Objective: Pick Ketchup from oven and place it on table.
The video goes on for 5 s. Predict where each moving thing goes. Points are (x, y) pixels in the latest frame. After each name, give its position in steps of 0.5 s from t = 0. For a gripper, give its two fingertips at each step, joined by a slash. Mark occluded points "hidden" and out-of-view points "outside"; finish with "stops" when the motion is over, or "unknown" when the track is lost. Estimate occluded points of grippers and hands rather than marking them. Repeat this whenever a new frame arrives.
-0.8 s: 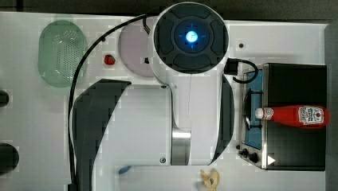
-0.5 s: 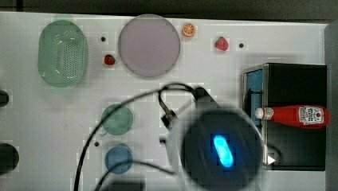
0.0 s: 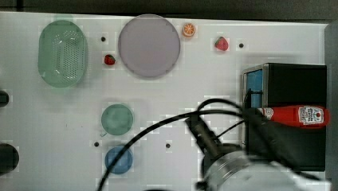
red ketchup bottle: (295, 116) (295, 116) (295, 116) (296, 118) (296, 120) (299, 117) (303, 114) (271, 102) (216, 84) hidden hidden
gripper: (224, 166)/(199, 127) (271, 152)/(261, 116) (301, 137)/(298, 104) (306, 133)/(307, 105) (303, 136)/(305, 110) (305, 129)/(307, 106) (309, 124)/(311, 104) (313, 114)/(310, 90) (246, 79)/(230, 51) (169, 97)/(153, 81) (164, 114)/(152, 101)

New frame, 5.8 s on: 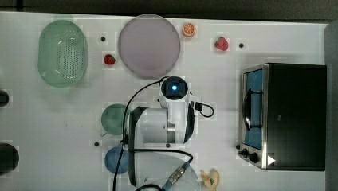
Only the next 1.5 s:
gripper: (180, 123)/(168, 105) (176, 108)/(162, 88) (183, 104)/(160, 72) (189, 122)/(162, 85)

